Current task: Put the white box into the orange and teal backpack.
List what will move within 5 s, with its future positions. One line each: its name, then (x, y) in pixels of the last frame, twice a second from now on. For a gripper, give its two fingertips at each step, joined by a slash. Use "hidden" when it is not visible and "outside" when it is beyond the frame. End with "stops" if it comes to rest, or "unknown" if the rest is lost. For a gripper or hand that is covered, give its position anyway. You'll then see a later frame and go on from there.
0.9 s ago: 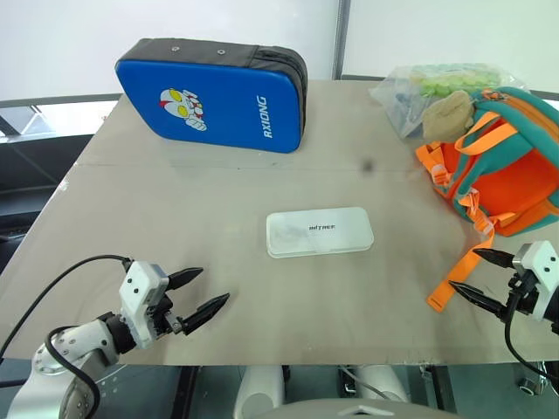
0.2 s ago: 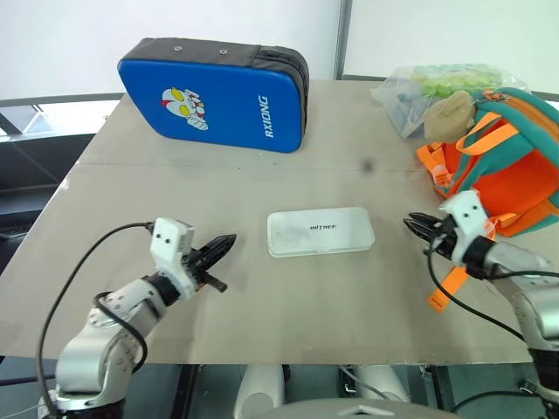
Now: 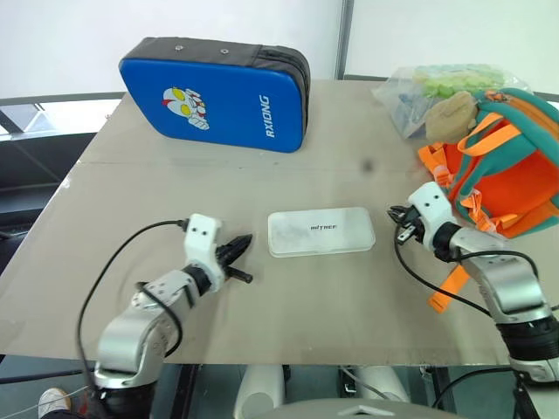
white plastic box: (321, 232) (326, 247) (338, 253) (323, 252) (325, 246) (311, 223) (268, 157) (246, 114) (280, 128) (310, 153) (339, 156)
orange and teal backpack: (505, 162) (505, 162) (505, 162) (505, 162) (503, 162) (491, 161) (457, 157) (425, 166) (434, 180) (438, 193) (445, 193)
beige plush keychain: (448, 117) (448, 117) (448, 117) (448, 117) (446, 117) (429, 118) (390, 123) (356, 155) (372, 178) (373, 201) (370, 189)
left gripper: (251, 234)/(252, 236) (275, 233)/(277, 236) (235, 240)/(259, 249) (293, 243)/(304, 246) (305, 240)/(312, 242) (292, 220)/(299, 218) (250, 161)/(256, 157) (229, 122)/(235, 117) (255, 135)/(264, 133) (280, 159)/(289, 161) (308, 153)/(314, 165)
right gripper: (390, 207)/(387, 211) (382, 248)/(380, 252) (393, 243)/(390, 246) (376, 240)/(374, 243) (401, 212)/(397, 216) (455, 149)/(442, 157) (415, 155)/(405, 159) (393, 187)/(384, 190) (418, 201)/(410, 205) (420, 217)/(412, 221) (423, 207)/(415, 211)

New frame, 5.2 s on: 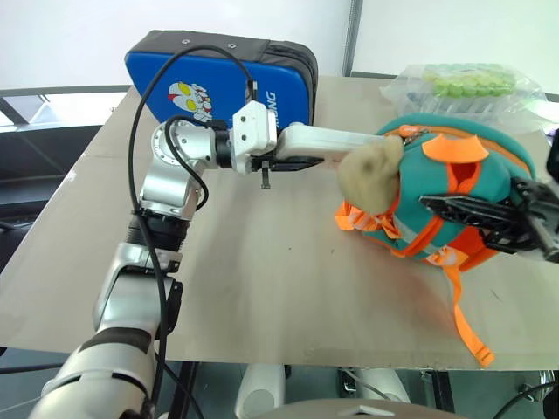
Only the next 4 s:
orange and teal backpack: (449, 190) (444, 205) (443, 214) (440, 203) (442, 202) (437, 189) (431, 152) (432, 108) (408, 132)
beige plush keychain: (369, 175) (364, 189) (363, 189) (368, 138) (366, 126) (336, 150) (303, 175) (296, 129) (298, 158)
left gripper: (320, 142)/(325, 160) (362, 168)/(366, 185) (384, 187)/(387, 208) (330, 162)/(339, 182) (364, 134)/(374, 138) (338, 152)/(344, 152) (305, 176)/(311, 177) (295, 135)/(304, 135) (280, 173)/(302, 174)
right gripper: (426, 196)/(418, 199) (418, 204)/(410, 206) (407, 216)/(399, 218) (411, 210)/(403, 212) (418, 197)/(410, 199) (449, 150)/(442, 150) (488, 98)/(481, 100) (503, 75)/(491, 82) (459, 133)/(425, 161)

